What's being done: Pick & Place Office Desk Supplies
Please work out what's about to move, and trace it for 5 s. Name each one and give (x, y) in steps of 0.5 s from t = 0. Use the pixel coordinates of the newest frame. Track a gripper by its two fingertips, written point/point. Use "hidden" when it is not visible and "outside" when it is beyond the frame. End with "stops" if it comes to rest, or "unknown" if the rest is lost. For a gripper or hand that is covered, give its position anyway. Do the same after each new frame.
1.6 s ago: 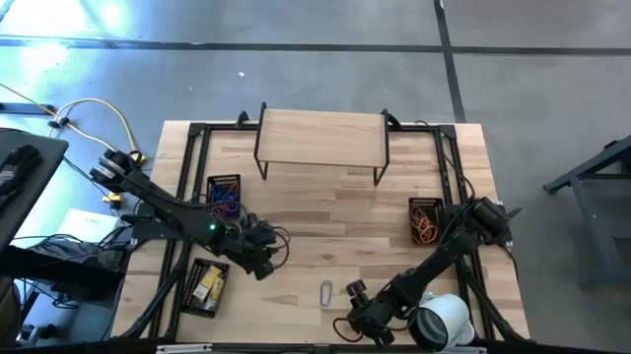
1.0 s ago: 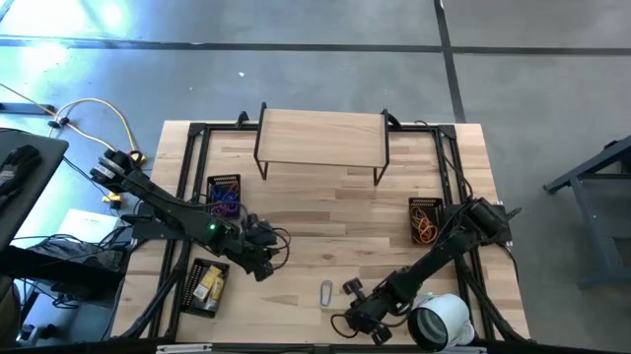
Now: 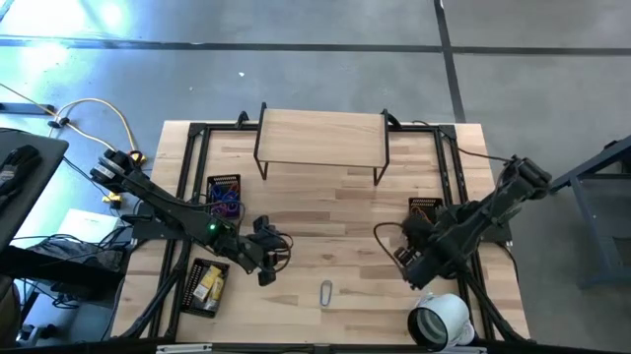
robot's left gripper: (290, 247)/(291, 256) (291, 249)/(292, 257) (294, 247)/(295, 255) (295, 247)/(297, 255) (300, 252)/(301, 260) (302, 262)/(300, 276) (323, 274)/(319, 291) (326, 265)/(325, 281) (328, 272)/(325, 289) (328, 274)/(326, 291) (326, 274)/(325, 284)
robot's right gripper: (413, 226)/(413, 226) (439, 216)/(439, 216) (432, 220)/(435, 218) (425, 216)/(435, 210) (382, 234)/(390, 226) (369, 250)/(375, 240) (364, 257)/(369, 247) (362, 262)/(366, 251) (361, 264)/(364, 253) (361, 265)/(364, 254) (358, 270)/(362, 258)

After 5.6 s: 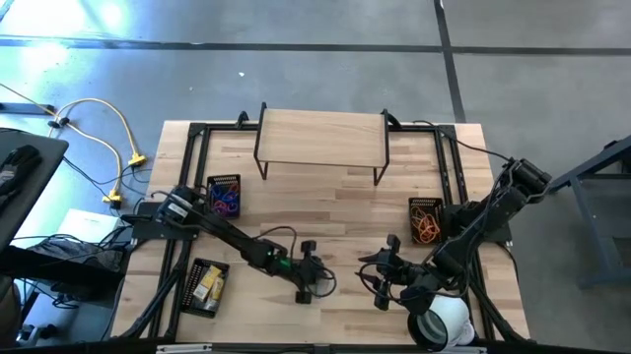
blue-gray carabiner: (323, 286) (321, 273) (326, 266) (319, 270) (309, 267) (307, 270) (311, 268) (311, 268) (312, 267) hidden hidden
robot's left gripper: (324, 276)/(324, 276) (323, 266)/(323, 266) (328, 257)/(328, 257) (325, 263)/(325, 263) (316, 254)/(316, 254) (315, 256)/(315, 256) (316, 254)/(316, 255) (316, 254)/(316, 254) (315, 256)/(315, 259) (313, 271)/(312, 283) (305, 286)/(302, 299)
robot's right gripper: (356, 272)/(359, 261) (351, 278)/(353, 267) (326, 287)/(327, 275) (321, 294)/(320, 282) (315, 278)/(316, 270) (310, 280)/(313, 265) (305, 276)/(308, 257) (306, 271)/(308, 262) (309, 267)/(309, 267) (329, 251)/(329, 251) (401, 206)/(401, 206)

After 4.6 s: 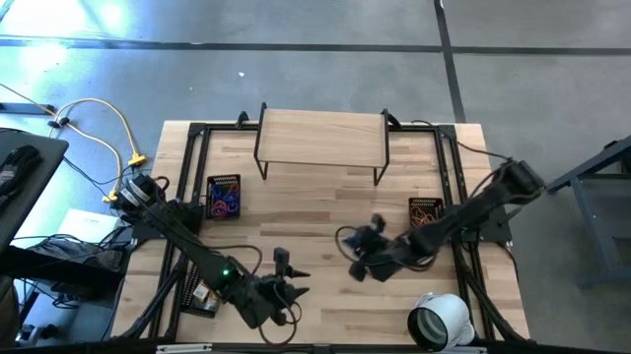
robot's left gripper: (311, 274)/(311, 287) (304, 287)/(301, 299) (291, 305)/(286, 317) (290, 305)/(285, 317) stops
robot's right gripper: (341, 241)/(341, 241) (413, 205)/(413, 205) (420, 211)/(420, 211) (415, 214)/(421, 211) (409, 214)/(418, 207) (396, 240)/(403, 231) (408, 246)/(414, 238) (419, 247)/(422, 237) (426, 251)/(429, 241) (421, 253)/(422, 247) (421, 248)/(421, 247)

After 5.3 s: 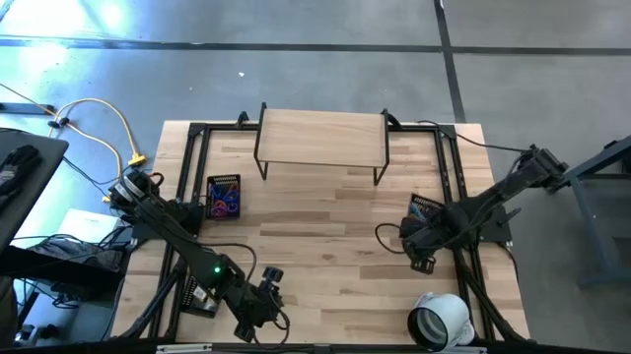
blue-gray carabiner: (417, 211) (394, 177) hidden hidden hidden hidden hidden (362, 136) stops
black basket with orange cord: (423, 220) (403, 183) (362, 137) (360, 138) (360, 138) (364, 138) stops
robot's left gripper: (283, 307)/(278, 319) (286, 303)/(281, 316) (287, 300)/(284, 313) (285, 303)/(283, 315) (285, 302)/(283, 315) (285, 302)/(283, 315) (283, 300)/(282, 312) (246, 304)/(248, 316) (220, 323)/(226, 333) (207, 326)/(214, 335) (191, 307)/(193, 319)
robot's right gripper: (416, 244)/(416, 244) (398, 211)/(398, 211) (359, 166)/(359, 166) (361, 160)/(361, 160) (363, 162)/(363, 162) (362, 160)/(363, 152) (364, 159)/(366, 148) (358, 244)/(356, 232) (355, 281)/(350, 269) (352, 282)/(347, 269) (348, 284)/(342, 271)

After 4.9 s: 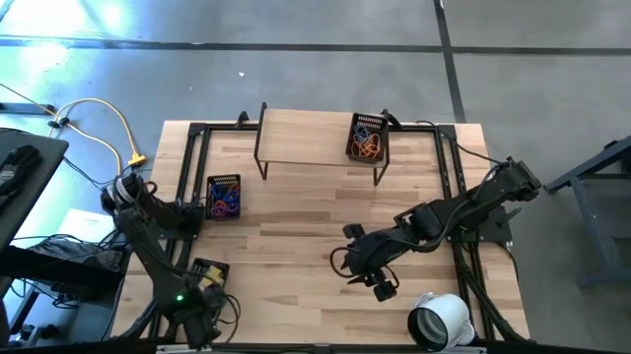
black basket with yellow glue sticks: (205, 288) (205, 288) (206, 286) (206, 284) (209, 281) (230, 265) (262, 228) (287, 189) (310, 149) (323, 131) (324, 130)
robot's left gripper: (193, 312)/(196, 323) (197, 304)/(197, 317) (203, 301)/(202, 314) (205, 300)/(204, 310) (207, 304)/(207, 304) (227, 291)/(227, 291) (255, 260)/(255, 260) (283, 208)/(283, 208) (302, 166)/(302, 166) (314, 151)/(314, 151) (319, 155)/(319, 155)
robot's right gripper: (348, 283)/(342, 271) (348, 284)/(342, 271) (347, 284)/(341, 271) (349, 288)/(344, 276) (359, 306)/(355, 292) (369, 316)/(367, 301) (367, 322)/(366, 309) (361, 317)/(361, 303) (354, 310)/(354, 296) (348, 305)/(348, 292) (347, 304)/(348, 290)

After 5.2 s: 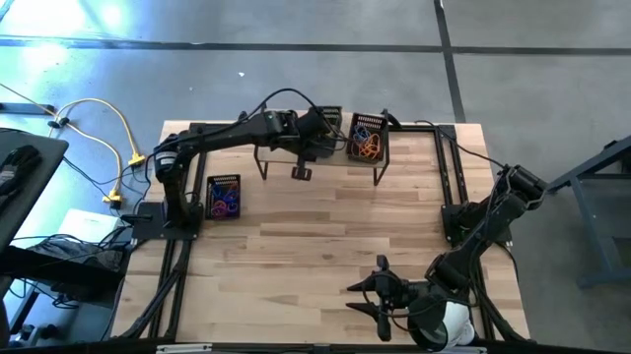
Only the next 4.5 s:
robot's left gripper: (318, 153)/(318, 153) (318, 155)/(318, 155) (322, 153)/(321, 156) (329, 153)/(328, 157) (292, 183)/(291, 187) (263, 211)/(263, 215) (235, 225)/(235, 230) (224, 222)/(225, 225) (224, 219)/(225, 226) (221, 217)/(221, 231)
robot's right gripper: (347, 304)/(348, 291) (347, 305)/(348, 292) (347, 305)/(348, 292) (347, 305)/(348, 292) (350, 313)/(349, 299) (350, 316)/(347, 302) stops

